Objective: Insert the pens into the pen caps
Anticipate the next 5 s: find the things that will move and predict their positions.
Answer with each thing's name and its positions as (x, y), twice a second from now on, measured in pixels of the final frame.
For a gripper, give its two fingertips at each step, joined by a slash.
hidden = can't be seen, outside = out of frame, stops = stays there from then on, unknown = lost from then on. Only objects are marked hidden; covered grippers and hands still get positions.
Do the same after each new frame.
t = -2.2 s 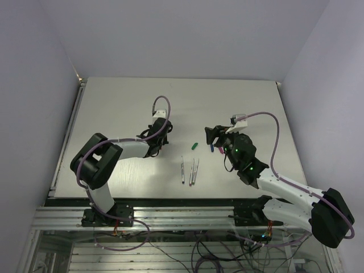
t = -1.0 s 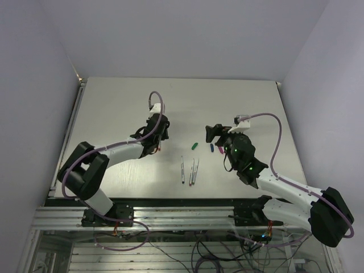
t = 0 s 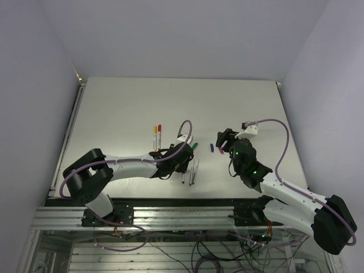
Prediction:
white pen with blue end: (183, 169) (182, 170) (179, 170) (177, 170) (178, 165) (180, 161) (181, 160) (181, 161) (181, 161) (181, 160) (184, 157)
robot's left gripper: (177, 162)/(186, 165) (176, 166)/(184, 169) (175, 170)/(177, 171) (176, 171)/(176, 171) (179, 163)/(179, 163) (179, 163)/(179, 163) (181, 161)/(181, 161) stops
robot's right gripper: (219, 132)/(231, 135) (220, 133)/(231, 136) (220, 133)/(231, 136) (220, 134)/(231, 136) (218, 137)/(226, 138) (212, 141)/(218, 141) (210, 143)/(215, 143) (209, 144)/(214, 144) (209, 145)/(213, 145) (211, 145)/(213, 146) (210, 142)/(212, 142)

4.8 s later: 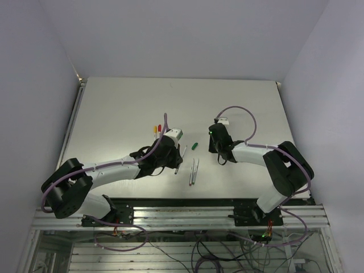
white pen with blue end: (181, 159) (189, 154) (202, 145) (204, 144) (204, 144) (204, 144) (203, 144) (202, 145) (196, 143) (189, 130) hidden
blue pen cap: hidden hidden (214, 125) (214, 122) (213, 123) (212, 124) (210, 127) (206, 131) (198, 129) (188, 117) hidden
robot's left gripper: (181, 160)/(181, 160) (189, 154)/(189, 154) (203, 146)/(203, 146) (204, 146)/(204, 146) (205, 146)/(205, 146) (205, 146)/(205, 146) (205, 144)/(205, 144) (204, 144)/(204, 144) (198, 144)/(198, 144) (188, 124)/(188, 124) (180, 127)/(180, 127)
robot's right gripper: (210, 146)/(212, 146) (208, 124)/(211, 124) (215, 121)/(217, 121) (215, 117)/(217, 117) (215, 118)/(216, 117) (213, 120)/(215, 120) (211, 121)/(213, 120) (207, 127)/(208, 127) (199, 130)/(200, 129) (190, 148)/(190, 148) (198, 137)/(207, 136)

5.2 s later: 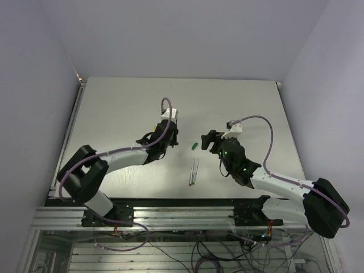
white pen with magenta end: (192, 172) (192, 172) (192, 172) (192, 172) (192, 172) (192, 172) (191, 172) (188, 171) hidden hidden (180, 168)
robot's left gripper: (175, 133)/(175, 133) (169, 136)/(170, 136) (166, 138)/(171, 138) (169, 131)/(175, 131) (181, 148)/(188, 150) (186, 160)/(195, 165) (185, 169)/(193, 174) (184, 170)/(187, 172) (178, 169)/(181, 171) stops
robot's right gripper: (203, 135)/(217, 136) (209, 134)/(224, 136) (209, 134)/(225, 136) (214, 133)/(229, 137) (234, 132)/(244, 138) (233, 135)/(242, 140) (232, 136)/(241, 141) (231, 137)/(240, 141) (231, 136)/(240, 141) (231, 136)/(239, 141) (230, 140)/(233, 142)

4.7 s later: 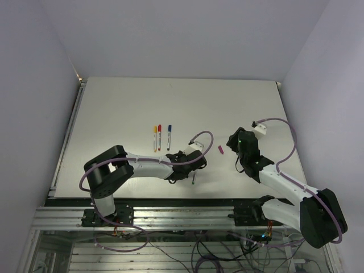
white pen with magenta end: hidden (181, 167) (183, 158) (183, 157) (182, 156) (182, 155) (181, 156) (183, 155) (189, 151) (195, 147) (197, 145)
magenta pen cap: (221, 150) (221, 150) hidden hidden (221, 150) hidden hidden hidden hidden (212, 123) (209, 121)
robot's left gripper: (181, 168)/(181, 168) (180, 167)/(180, 167) (183, 159)/(183, 159) (184, 157)/(184, 157) (183, 156)/(183, 156) (182, 156)/(182, 156) (182, 156)/(182, 156) (183, 156)/(183, 156) (190, 151)/(190, 151) (196, 147)/(196, 147) (197, 146)/(197, 146)
robot's right gripper: (231, 136)/(239, 140) (226, 142)/(230, 143) (219, 146)/(226, 147) (217, 146)/(224, 147) (217, 146)/(222, 147) (213, 148)/(220, 149) (216, 150)/(219, 151) (215, 150)/(216, 150) (214, 131)/(215, 132) (214, 122)/(215, 122) (210, 119)/(211, 119)

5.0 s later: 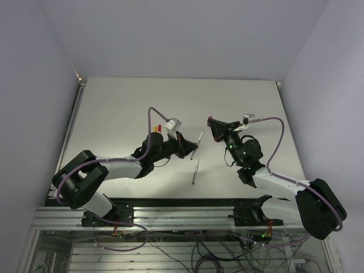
white pen with magenta end: (197, 145) (198, 143) (199, 142) (199, 142) (199, 141) (196, 142) (191, 142) (185, 135) (183, 133) (179, 135) (176, 136)
magenta pen cap: (209, 121) (208, 122) (207, 122) (206, 123) (202, 125) (197, 128) (190, 128) (185, 121) (184, 120) hidden hidden
robot's left gripper: (197, 146)/(197, 146) (199, 145)/(199, 145) (200, 144)/(200, 144) (200, 144)/(200, 144) (200, 141)/(200, 141) (196, 142)/(196, 142) (192, 141)/(192, 141) (186, 139)/(186, 139) (183, 132)/(183, 132) (180, 135)/(180, 135) (176, 135)/(178, 135)
robot's right gripper: (210, 119)/(211, 119) (208, 120)/(209, 120) (207, 120)/(208, 120) (207, 120)/(207, 120) (204, 122)/(204, 122) (197, 127)/(198, 126) (190, 128)/(191, 127) (188, 128)/(191, 127) (203, 123)/(218, 123) (216, 129)/(231, 133) (216, 130)/(232, 135)

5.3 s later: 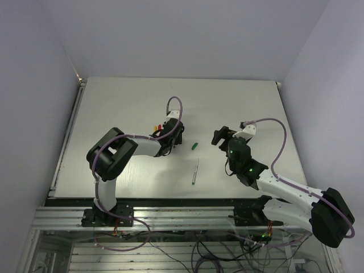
white pen with green end: (196, 172) (196, 172) (196, 172) (196, 172) (195, 171) (195, 171) hidden hidden hidden (163, 159) (164, 159)
robot's left gripper: (174, 135)/(180, 136) (177, 129)/(184, 130) (186, 155)/(197, 162) (188, 164)/(200, 172) (187, 169)/(197, 176) (191, 171)/(191, 171) (177, 168)/(177, 168) (162, 159)/(162, 159) stops
robot's right gripper: (216, 130)/(232, 135) (218, 132)/(233, 137) (221, 134)/(235, 140) (221, 134)/(235, 140) (221, 134)/(236, 140) (221, 134)/(236, 141) (216, 136)/(229, 140) (202, 137)/(212, 139) (194, 142)/(203, 143) (191, 143)/(199, 144) (194, 144)/(196, 144)

